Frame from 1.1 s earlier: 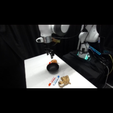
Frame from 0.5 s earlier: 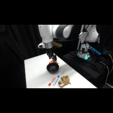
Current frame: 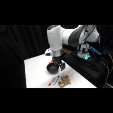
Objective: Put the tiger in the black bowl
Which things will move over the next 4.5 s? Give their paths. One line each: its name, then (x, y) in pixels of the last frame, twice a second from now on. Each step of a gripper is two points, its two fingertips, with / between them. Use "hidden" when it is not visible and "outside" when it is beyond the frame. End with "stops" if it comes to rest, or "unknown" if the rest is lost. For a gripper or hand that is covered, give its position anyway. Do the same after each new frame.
plush tiger toy: (64, 81) (64, 81) (64, 81) (64, 82) (64, 82) (62, 79) (59, 74) (55, 69) (51, 64) (52, 66)
robot gripper: (56, 66)/(62, 71) (59, 72)/(65, 77) (62, 78)/(68, 84) (63, 81)/(68, 86) (64, 82)/(67, 85) (63, 79)/(66, 81) (60, 74)/(62, 76) (55, 69)/(57, 71) (51, 64)/(52, 66) (52, 64)/(53, 66)

